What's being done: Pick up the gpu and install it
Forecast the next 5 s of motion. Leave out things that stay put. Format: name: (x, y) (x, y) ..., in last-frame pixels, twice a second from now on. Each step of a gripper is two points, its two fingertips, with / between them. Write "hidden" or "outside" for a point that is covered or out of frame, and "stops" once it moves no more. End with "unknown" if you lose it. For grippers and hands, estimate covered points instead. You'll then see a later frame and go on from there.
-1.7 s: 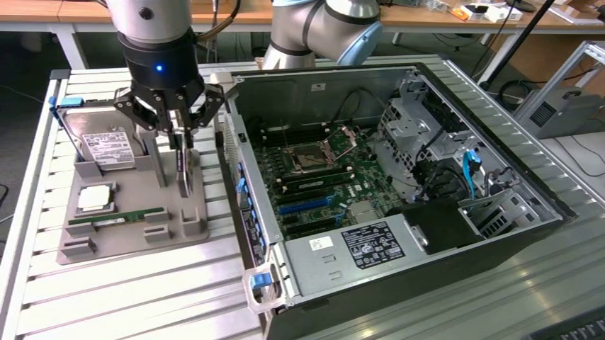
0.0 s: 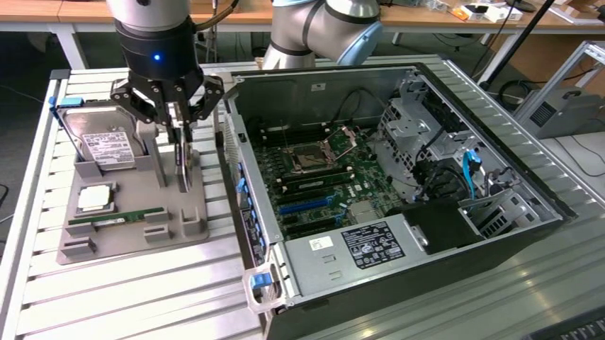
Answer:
graphics card: (181, 154) (181, 152) (181, 150) (181, 148) (181, 147) (180, 145) (180, 143) (180, 141) (180, 139) (179, 136) (179, 134)
gripper: (187, 137)/(175, 138) (187, 135)/(174, 136) (186, 133)/(174, 134) (186, 131)/(173, 132) (186, 129)/(173, 130) (185, 127)/(173, 128) (185, 126)/(172, 126) (185, 123)/(172, 124) (184, 121)/(172, 122) (184, 119)/(171, 120) (183, 116)/(170, 117)

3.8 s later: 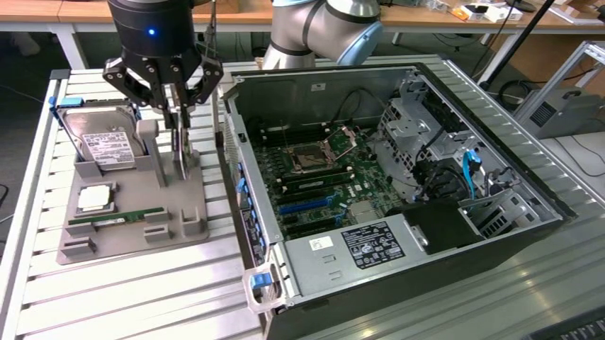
graphics card: (180, 140) (179, 137) (179, 135) (179, 132) (178, 130) (178, 128) (177, 124) (177, 122) (177, 119) (176, 117) (176, 114)
gripper: (185, 122)/(172, 123) (184, 120)/(171, 121) (184, 117)/(171, 118) (183, 115)/(170, 116) (183, 112)/(170, 113) (182, 110)/(169, 111) (182, 106)/(168, 107) (181, 103)/(168, 104) (181, 101)/(167, 102) (180, 99)/(167, 99) (180, 96)/(166, 96)

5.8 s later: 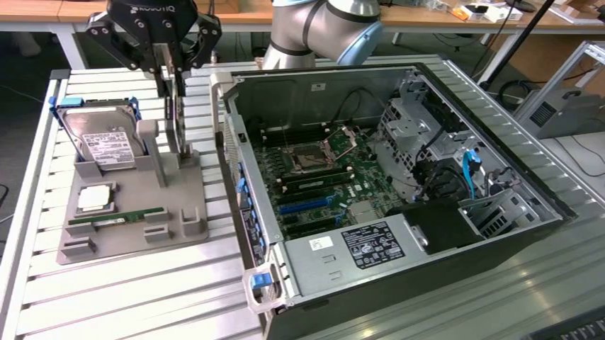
graphics card: (175, 110) (174, 108) (174, 106) (175, 107) (176, 109) (178, 110) (179, 111) (181, 111) (182, 112) (185, 113) (189, 113)
gripper: (179, 91)/(165, 91) (179, 88)/(165, 89) (178, 87)/(164, 87) (178, 83)/(163, 84) (181, 89)/(166, 90) (183, 90)/(167, 91) (184, 91)/(169, 92) (186, 92)/(170, 93) (188, 93)/(172, 94) (191, 94)/(176, 94) (194, 94)/(179, 95)

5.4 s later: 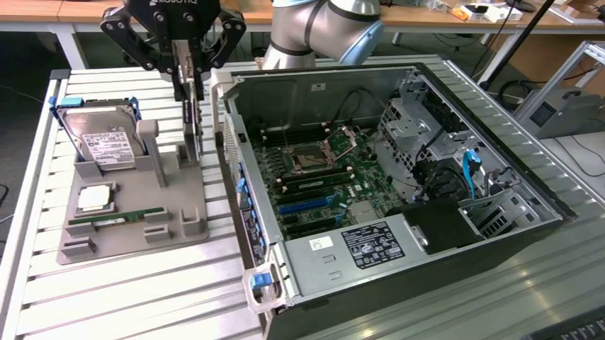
graphics card: (191, 113) (194, 114) (196, 114) (199, 114) (202, 114) (205, 115) (208, 115) (211, 116) (215, 116) (218, 116) (221, 117)
gripper: (197, 94)/(182, 95) (199, 95)/(184, 96) (203, 95)/(188, 96) (205, 95)/(190, 96) (207, 96)/(192, 97) (210, 96)/(195, 97) (213, 97)/(198, 97) (216, 97)/(202, 98) (219, 98)/(205, 98) (223, 98)/(209, 99) (226, 99)/(211, 100)

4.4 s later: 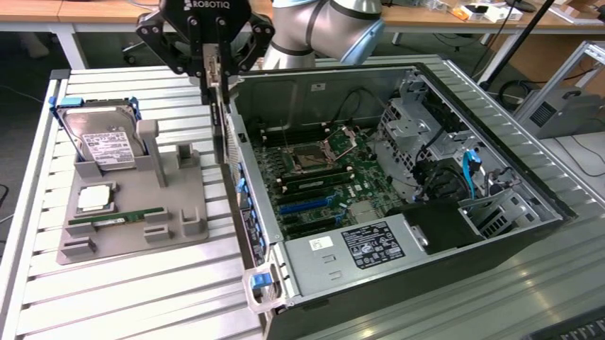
graphics card: (217, 116) (221, 117) (223, 118) (226, 118) (230, 119) (235, 119) (241, 119) (247, 119) (253, 119) (258, 119) (263, 120)
gripper: (223, 98)/(208, 99) (225, 99)/(211, 100) (228, 100)/(214, 101) (231, 101)/(216, 101) (234, 101)/(220, 102) (239, 102)/(225, 103) (245, 101)/(231, 102) (251, 101)/(238, 102) (256, 101)/(242, 102) (262, 102)/(248, 103) (267, 102)/(254, 103)

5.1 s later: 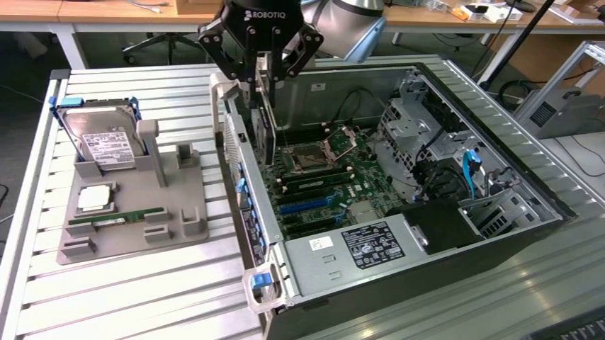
graphics card: (264, 120) (270, 120) (276, 120) (281, 121) (286, 121) (291, 121) (296, 121) (302, 122) (306, 122) (310, 123) (314, 123)
gripper: (268, 102)/(255, 103) (273, 102)/(259, 103) (277, 103)/(264, 104) (282, 103)/(269, 104) (288, 103)/(276, 104) (293, 104)/(281, 104) (298, 104)/(285, 105) (303, 104)/(291, 105) (307, 105)/(295, 106) (311, 106)/(299, 106) (316, 106)/(304, 107)

